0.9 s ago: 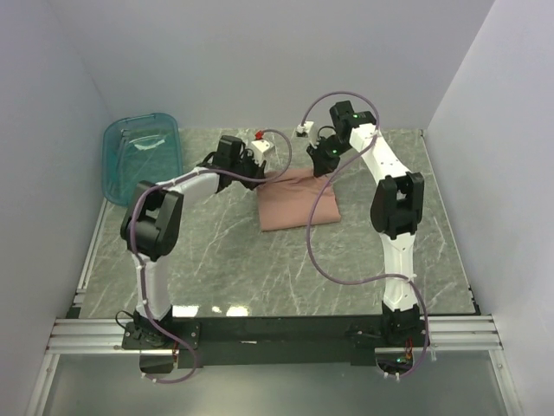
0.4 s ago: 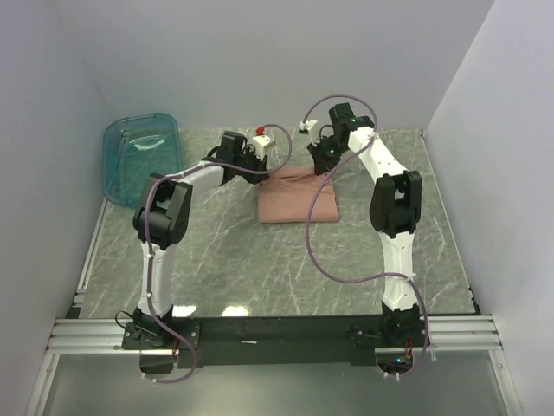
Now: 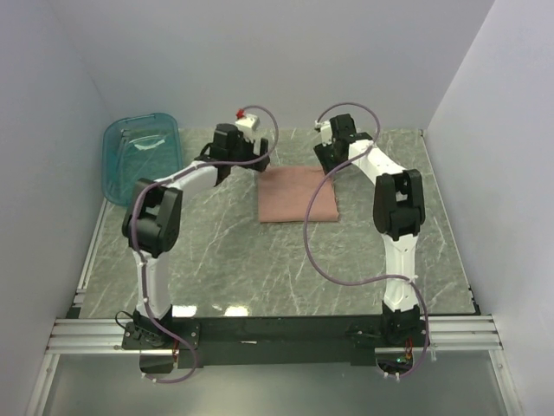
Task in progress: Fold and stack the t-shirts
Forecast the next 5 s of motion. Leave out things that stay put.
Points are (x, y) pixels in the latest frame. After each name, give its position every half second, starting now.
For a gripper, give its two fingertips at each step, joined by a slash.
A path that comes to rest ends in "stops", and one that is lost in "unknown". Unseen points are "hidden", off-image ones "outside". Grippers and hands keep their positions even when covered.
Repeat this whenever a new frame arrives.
folded pink t-shirt: (297, 194) (297, 194) (297, 194) (297, 194) (297, 194) (297, 194) (304, 194) (317, 192) (385, 188) (401, 191) (401, 191)
robot's left gripper: (248, 153)/(270, 160) (266, 161)/(269, 162) (272, 180)/(274, 180) (256, 167)/(259, 167) (235, 145)/(256, 146) (194, 158)/(220, 160) (184, 188)/(211, 192) stops
robot's right gripper: (326, 173)/(338, 167) (322, 152)/(323, 152) (318, 174)/(318, 174) (337, 170)/(337, 170) (340, 175)/(352, 173) (317, 194)/(333, 196) (319, 196)/(332, 198) (347, 196)/(347, 196) (418, 198)/(418, 198) (435, 197)/(443, 197) (415, 195)/(423, 193)

